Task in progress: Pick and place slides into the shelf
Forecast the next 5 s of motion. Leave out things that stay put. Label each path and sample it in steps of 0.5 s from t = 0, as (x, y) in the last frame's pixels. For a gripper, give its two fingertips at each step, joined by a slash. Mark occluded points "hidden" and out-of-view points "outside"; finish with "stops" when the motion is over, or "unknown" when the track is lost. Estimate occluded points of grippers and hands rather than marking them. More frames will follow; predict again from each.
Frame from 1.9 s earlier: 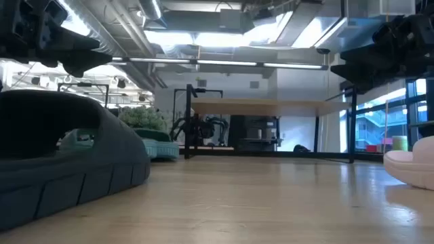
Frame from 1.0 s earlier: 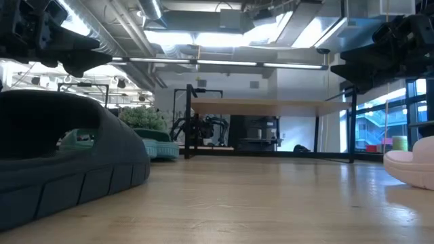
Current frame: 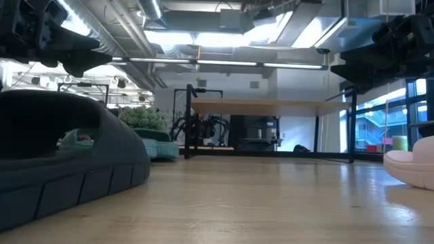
robot's right gripper: (341, 57)/(332, 68) (341, 57)/(332, 68) (341, 55)/(332, 68) (339, 46)/(331, 58) (331, 9)/(325, 18) (322, 25)/(308, 34) (367, 29)/(339, 41) outside/(418, 70) outside outside outside

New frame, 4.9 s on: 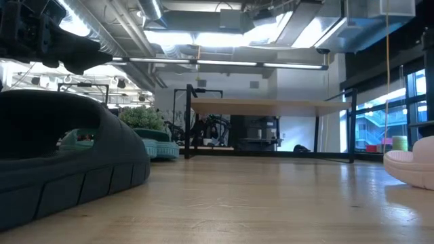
pink slide sandal: hidden hidden hidden hidden hidden (388, 37) (327, 29) (309, 52) (309, 78) (317, 82) (319, 86)
robot's right gripper: outside outside outside outside outside (423, 46)/(423, 46) (309, 36)/(309, 36) (297, 53)/(297, 53) (304, 83)/(304, 83) (315, 81)/(315, 81) (314, 88)/(314, 88)

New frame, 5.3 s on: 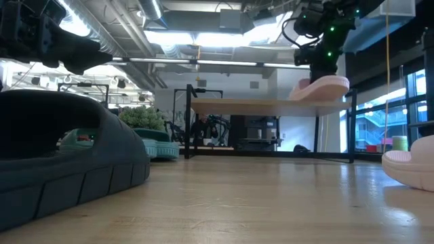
pink slide sandal: (319, 89) (324, 91) (325, 94) (325, 94) (325, 93) (325, 93) (326, 92) stops
robot's right gripper: (314, 92)/(314, 92) (318, 96)/(318, 96) (318, 99)/(318, 98) (318, 102)/(318, 96) (319, 102)/(320, 96) (321, 103)/(321, 97) (320, 98)/(321, 94) (322, 100)/(322, 96) (323, 97)/(323, 93) (332, 89)/(332, 86) (335, 69)/(335, 68)

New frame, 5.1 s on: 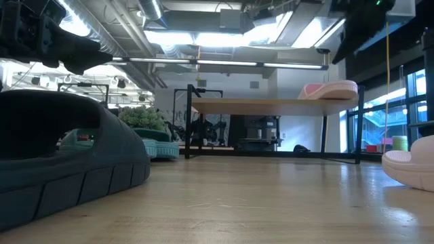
pink slide sandal: (418, 164) (418, 164) (418, 164) (418, 164) (421, 161) (424, 158) (423, 158) (421, 158) (371, 104) (320, 50) (282, 8)
robot's right gripper: (335, 61)/(333, 63) (357, 21)/(342, 35) outside outside outside outside outside outside outside (369, 15)/(368, 15) (281, 2)/(281, 2)

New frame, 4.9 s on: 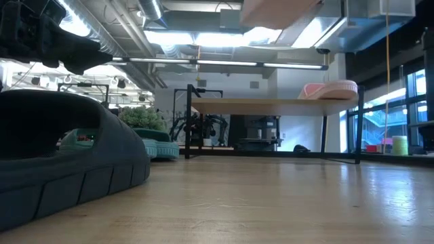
pink slide sandal: (279, 7) (287, 22) (276, 60) (284, 81) (290, 88) stops
robot's right gripper: outside (283, 12)/(283, 12) (276, 57)/(276, 57) (283, 76)/(283, 75) (288, 86)/(288, 86) (290, 89)/(290, 87) (294, 91)/(294, 87) (295, 94)/(295, 86) (295, 92)/(294, 84) (294, 87)/(294, 79) (303, 73)/(303, 68)

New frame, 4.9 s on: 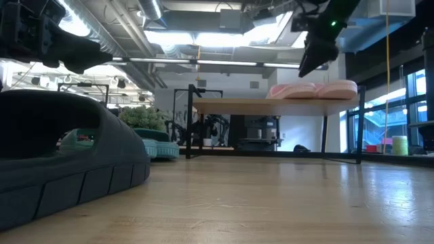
robot's left gripper: (112, 56)/(101, 47) (112, 56)/(101, 47) (112, 56)/(101, 47) (112, 57)/(101, 46) (97, 36)/(65, 13) outside outside (110, 44)/(49, 5) (99, 115)/(48, 118) (102, 128)/(57, 135) (108, 127)/(66, 133)
robot's right gripper: (300, 76)/(300, 70) (314, 41)/(303, 50) (330, 65)/(308, 74) (349, 90)/(325, 97) (350, 93)/(327, 98) (339, 96)/(320, 100) stops

